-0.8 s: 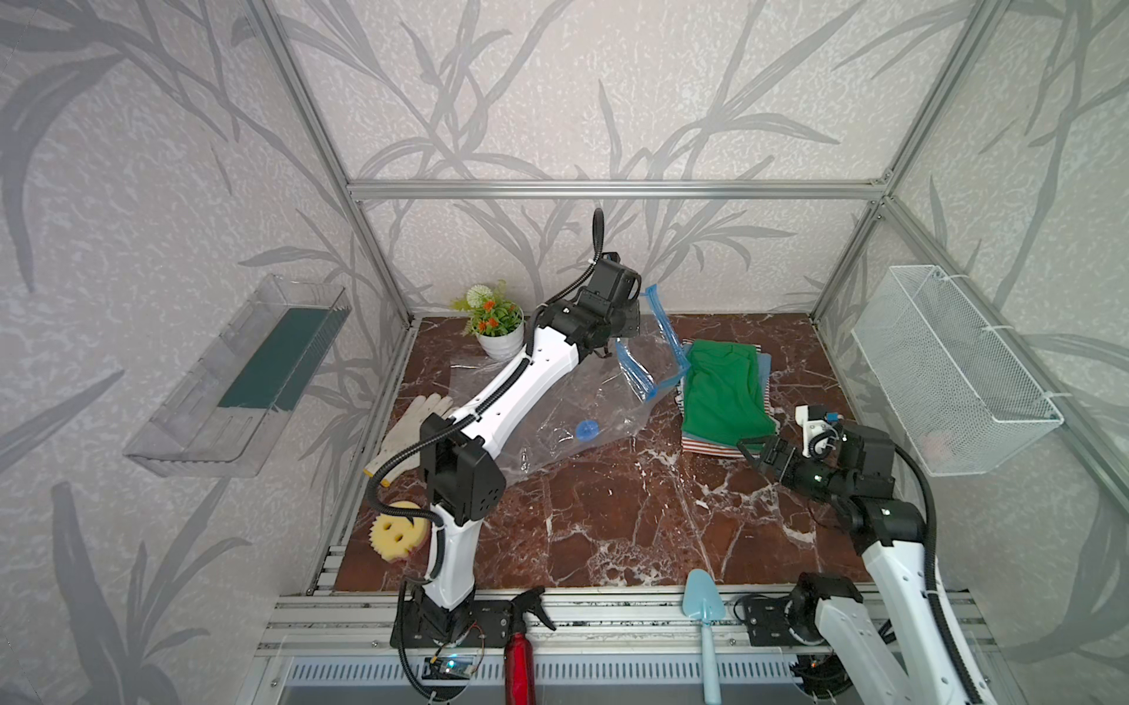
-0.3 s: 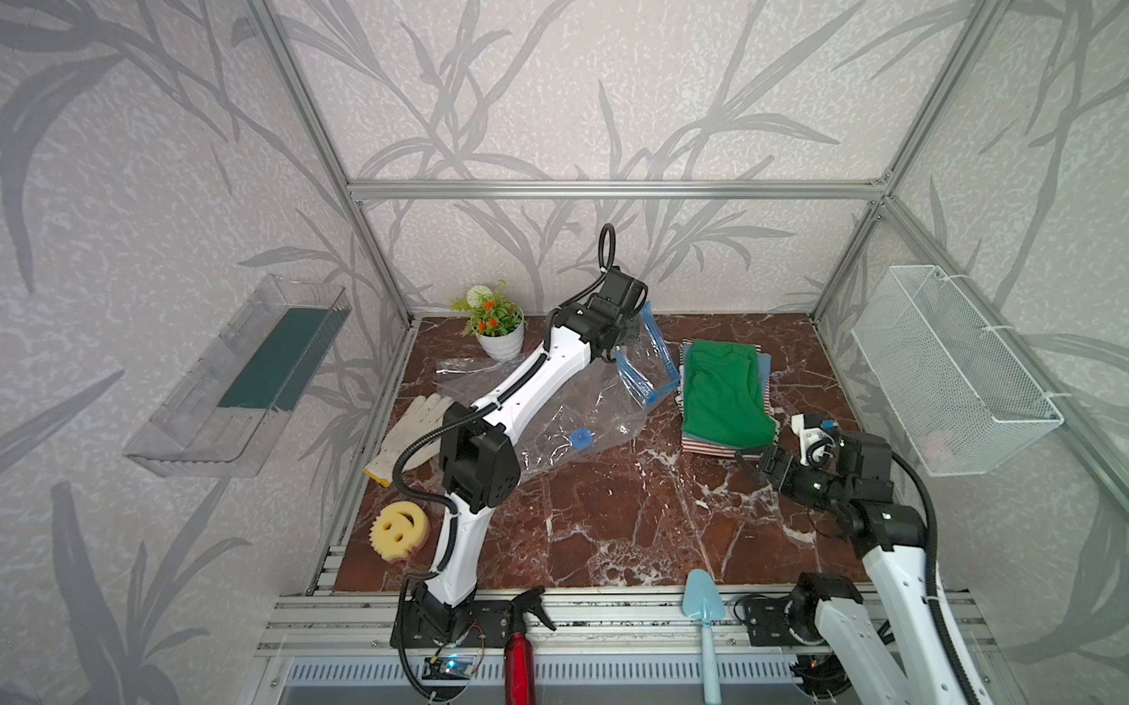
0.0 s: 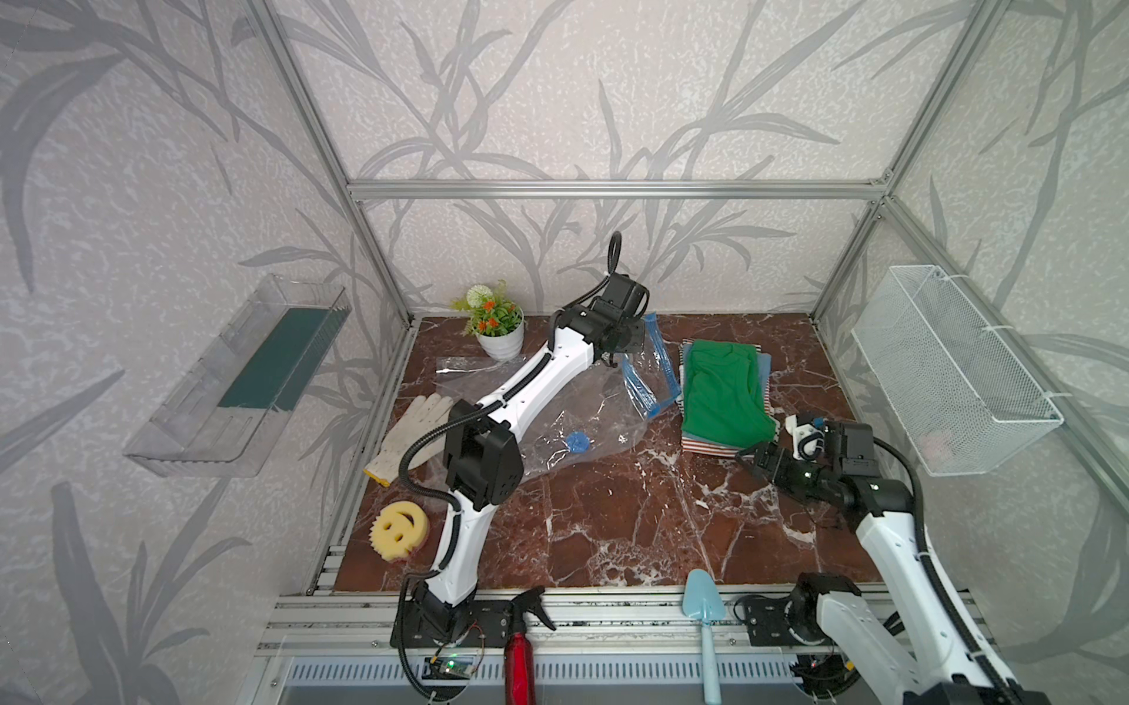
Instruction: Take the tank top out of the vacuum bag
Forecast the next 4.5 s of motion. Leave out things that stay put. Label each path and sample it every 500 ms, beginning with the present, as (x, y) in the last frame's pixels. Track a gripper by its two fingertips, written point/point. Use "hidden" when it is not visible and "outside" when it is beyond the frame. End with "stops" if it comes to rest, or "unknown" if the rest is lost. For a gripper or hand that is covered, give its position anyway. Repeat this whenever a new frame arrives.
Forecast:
robot's left gripper: (623, 335)/(631, 336) (627, 339)/(654, 342) (602, 331)/(645, 338) (546, 388)/(591, 394) (493, 397)/(543, 397) (399, 435)/(447, 418) (423, 425)/(466, 412) (436, 417)/(480, 407) stops
robot's right gripper: (735, 457)/(765, 475) (720, 453)/(749, 468) (713, 442)/(742, 455) (719, 427)/(750, 439) (735, 408)/(772, 420) (769, 413)/(805, 430) (751, 417)/(791, 421) (717, 418)/(757, 412) (720, 408)/(762, 403) (721, 408)/(762, 404)

